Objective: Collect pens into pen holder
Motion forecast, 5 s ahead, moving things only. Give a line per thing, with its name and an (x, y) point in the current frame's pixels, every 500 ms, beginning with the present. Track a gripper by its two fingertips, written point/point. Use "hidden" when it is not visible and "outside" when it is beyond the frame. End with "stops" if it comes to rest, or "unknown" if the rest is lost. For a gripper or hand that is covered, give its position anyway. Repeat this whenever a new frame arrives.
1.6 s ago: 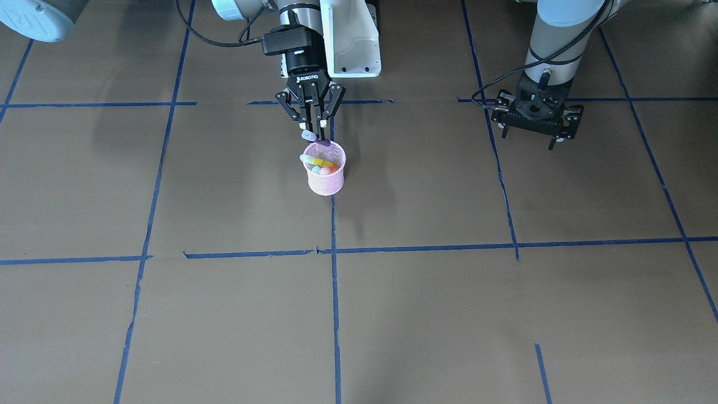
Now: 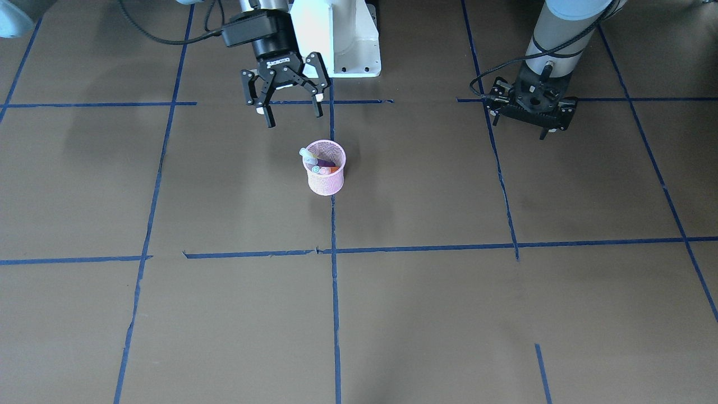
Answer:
robot's left gripper: (539, 136)/(497, 123) (584, 138)/(538, 124) (647, 137)/(598, 122) (706, 131)/(656, 116) outside/(702, 111) outside/(705, 95) outside/(709, 88) outside/(717, 88) outside outside outside
robot's right gripper: (320, 118)/(276, 128) (256, 140)/(211, 147) (151, 151)/(102, 159) (6, 145)/outside outside outside stops

